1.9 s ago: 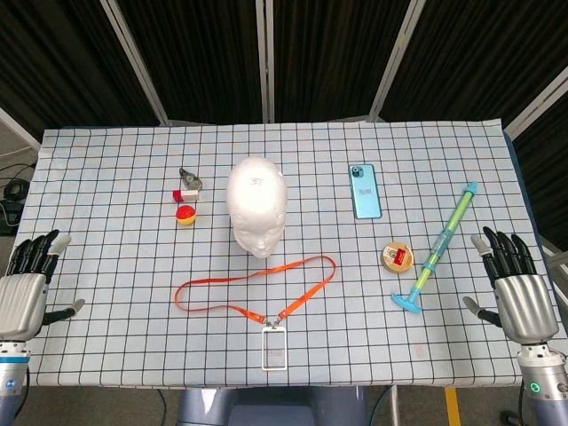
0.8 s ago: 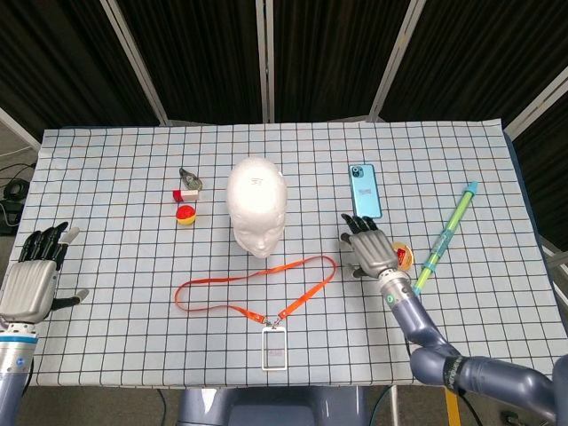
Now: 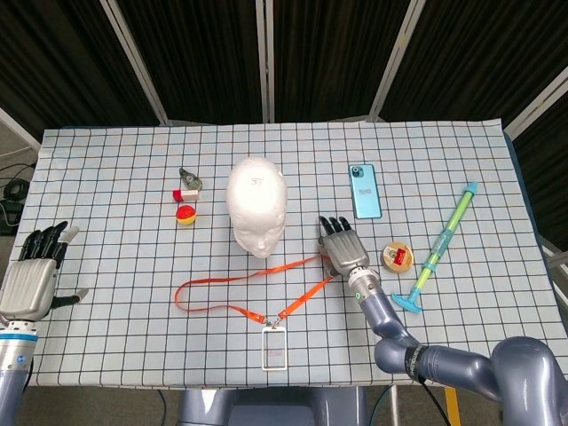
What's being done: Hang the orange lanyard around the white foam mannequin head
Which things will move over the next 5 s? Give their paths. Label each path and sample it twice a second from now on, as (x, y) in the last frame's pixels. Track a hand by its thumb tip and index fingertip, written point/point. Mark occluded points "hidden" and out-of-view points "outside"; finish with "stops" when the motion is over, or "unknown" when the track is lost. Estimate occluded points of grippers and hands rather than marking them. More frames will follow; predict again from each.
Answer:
orange lanyard with badge holder: (263, 309) (262, 310) (263, 310) (266, 311) (266, 311) (267, 311) (267, 312) (267, 311) (263, 306) (260, 287) (260, 257)
left robot hand: (87, 289)/(77, 228) (87, 289)/(77, 228) (88, 290)/(79, 229) (138, 285)/(142, 240) (193, 279)/(200, 256) (206, 283)/(212, 270) (207, 284)/(212, 279) (206, 280)/(210, 276) (191, 267)/(195, 263) (184, 248)/(188, 244) (187, 221)/(190, 217)
right robot hand: (325, 262)/(321, 251) (319, 264)/(315, 255) (323, 264)/(320, 258) (331, 265)/(331, 260) (333, 265)/(334, 260) (335, 265)/(336, 261) (337, 266)/(338, 261) (336, 265)/(337, 261) (328, 262)/(328, 257) (320, 250)/(319, 246) (315, 225)/(315, 220)

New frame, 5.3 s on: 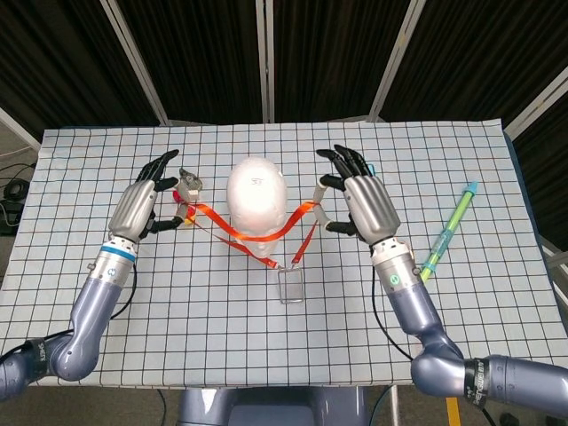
orange lanyard with badge holder: (258, 246) (261, 206) (265, 193) (270, 217) (271, 223) (271, 223) (271, 223) (271, 223) (271, 223) (275, 232) (283, 253)
left robot hand: (186, 204)/(189, 201) (185, 184)/(189, 180) (186, 182)/(188, 161) (187, 191)/(174, 141) (160, 197)/(145, 138) (109, 241)/(93, 178) (77, 276)/(60, 212) (75, 279)/(61, 216) (74, 278)/(58, 215) (76, 279)/(61, 217) (78, 280)/(65, 218)
right robot hand: (316, 207)/(316, 202) (330, 164)/(329, 159) (339, 149)/(340, 144) (338, 162)/(352, 109) (368, 159)/(377, 107) (383, 211)/(376, 164) (364, 257)/(345, 219) (325, 264)/(304, 241) (320, 265)/(302, 248) (327, 285)/(308, 272) (333, 317)/(314, 309)

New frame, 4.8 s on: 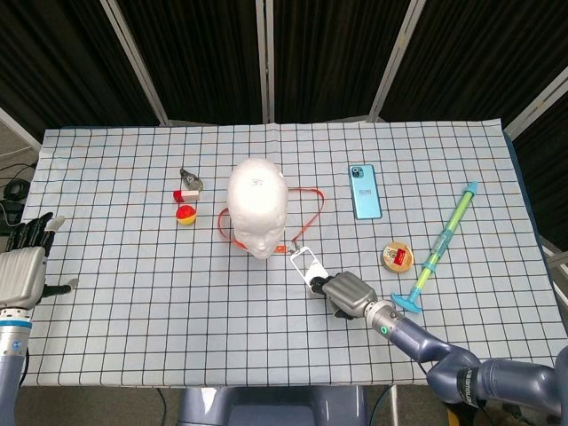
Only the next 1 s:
orange lanyard with badge holder: (280, 241) (289, 271) (289, 271)
right robot hand: (331, 301)/(312, 289) (335, 342)/(316, 338) (344, 319)/(322, 313)

